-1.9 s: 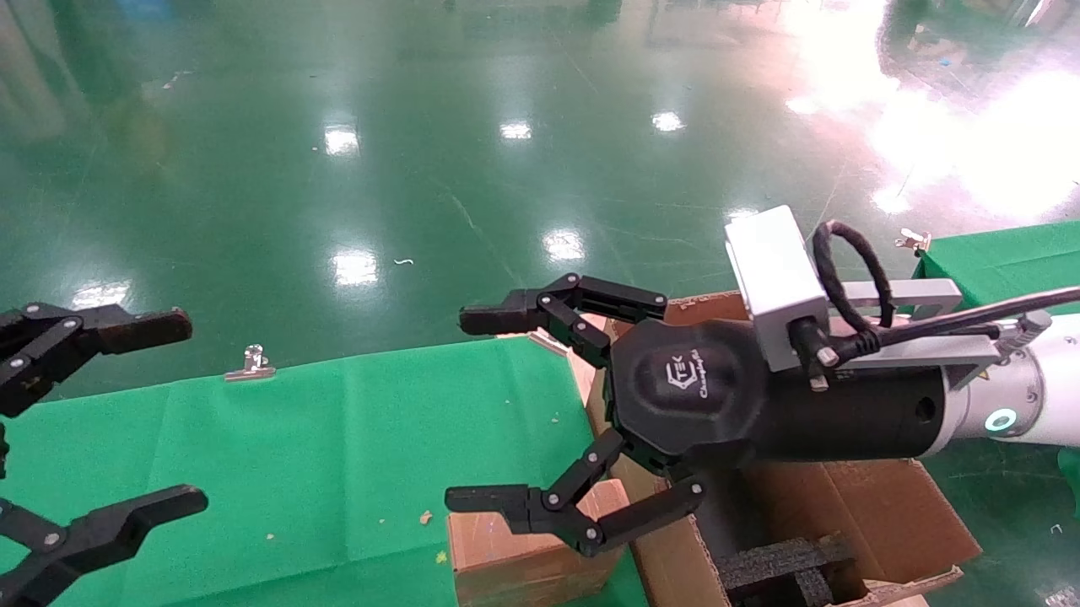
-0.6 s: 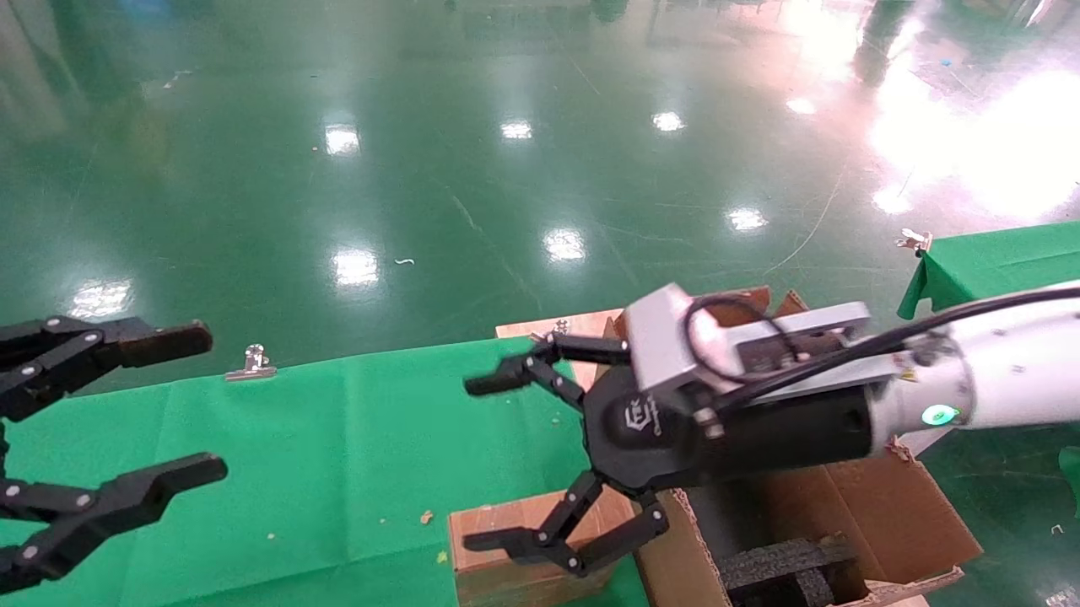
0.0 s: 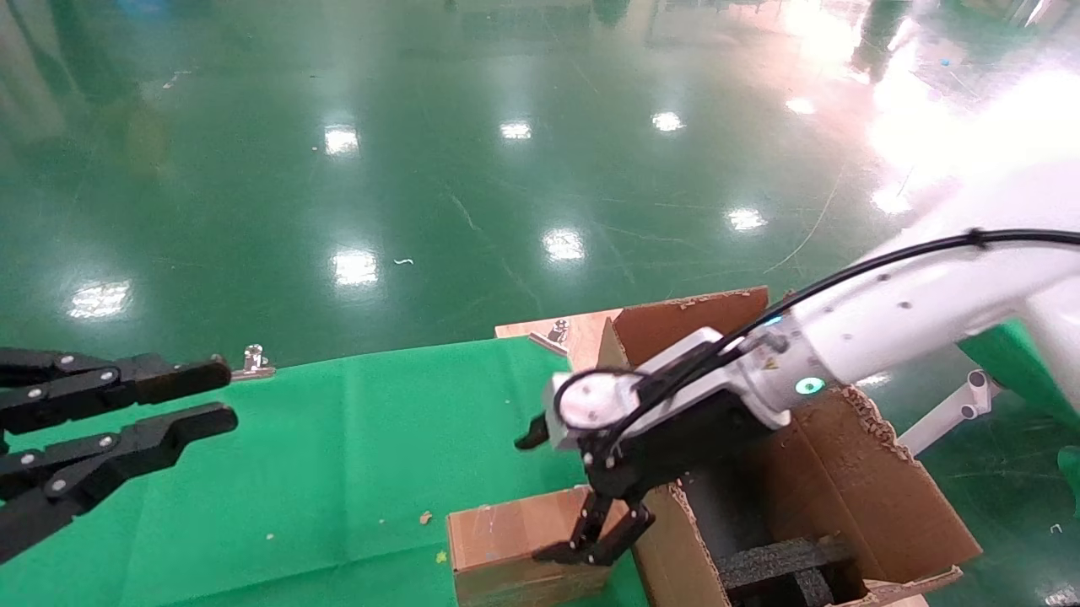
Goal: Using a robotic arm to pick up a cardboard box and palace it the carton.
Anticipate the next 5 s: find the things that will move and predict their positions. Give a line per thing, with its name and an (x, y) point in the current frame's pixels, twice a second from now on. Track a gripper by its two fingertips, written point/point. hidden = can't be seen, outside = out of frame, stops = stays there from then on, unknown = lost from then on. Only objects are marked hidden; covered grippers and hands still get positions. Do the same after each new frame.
small brown cardboard box: (538, 548) (538, 548) (538, 548) (535, 535) (530, 512) (524, 490) (539, 386) (636, 287) (784, 341) (830, 384) (839, 421)
robot's left gripper: (99, 441)/(94, 396) (101, 422)/(99, 412) (100, 426)/(98, 408) (97, 448)/(91, 390) (81, 487)/(70, 366) (63, 514)/(50, 353) stops
robot's right gripper: (543, 553)/(523, 465) (570, 566)/(537, 486) (573, 570)/(537, 493) (568, 567)/(537, 499) (559, 558)/(539, 512) (542, 503)/(533, 482) (528, 353)/(521, 336) (641, 278)/(636, 261) (805, 314)/(802, 298) (839, 374)/(843, 362) (845, 405)/(853, 397)

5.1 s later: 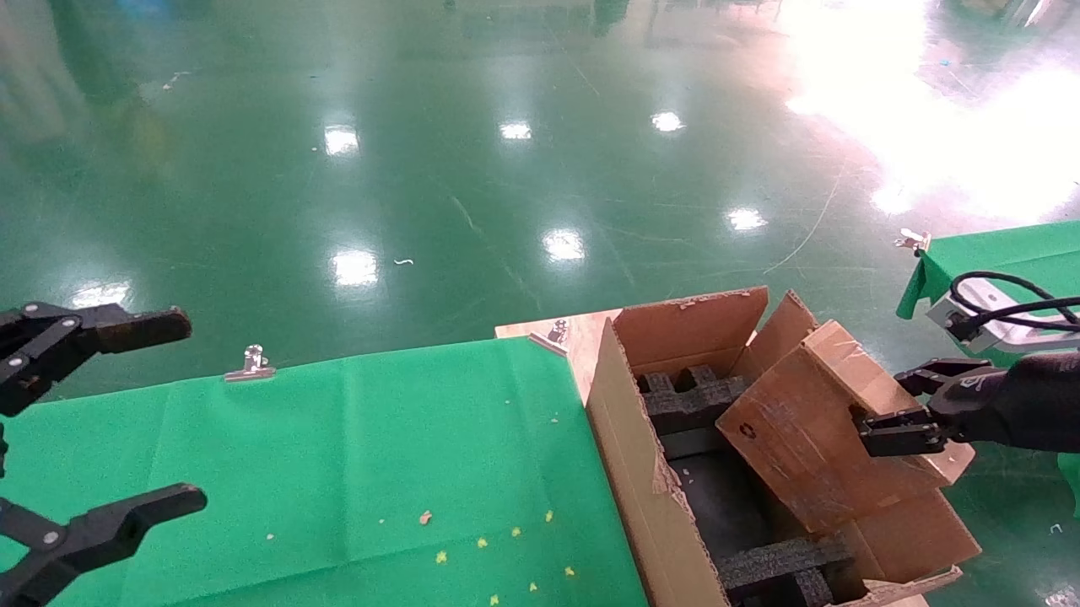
small brown cardboard box: (840, 428) (835, 428) (854, 413) (853, 427) (839, 443) (823, 443) (813, 442) (815, 449) (820, 432) (818, 426) (811, 439)
robot's right gripper: (846, 406)/(854, 398) (849, 399)/(858, 393) (868, 394)/(878, 390) (873, 409)/(883, 405) (852, 420)/(861, 416) (829, 422)/(838, 418) (809, 431)/(817, 426) (814, 419)/(822, 415) (825, 393)/(833, 388) (817, 396)/(825, 391) (805, 419)/(813, 414)

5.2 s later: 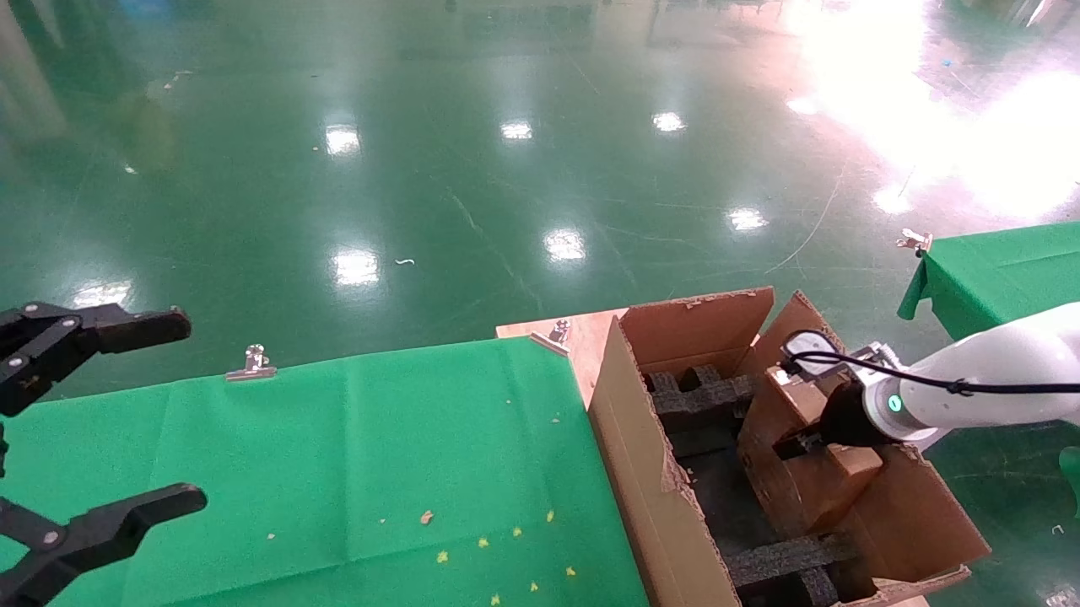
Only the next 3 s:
small brown cardboard box: (808, 447) (803, 465) (803, 475) (796, 483) (789, 490) stops
robot's right gripper: (803, 432)/(810, 427) (800, 464)/(807, 459) (799, 473)/(806, 467) (794, 469)/(808, 459) (784, 452)/(813, 431) (757, 392)/(798, 361) (667, 340)/(707, 297)

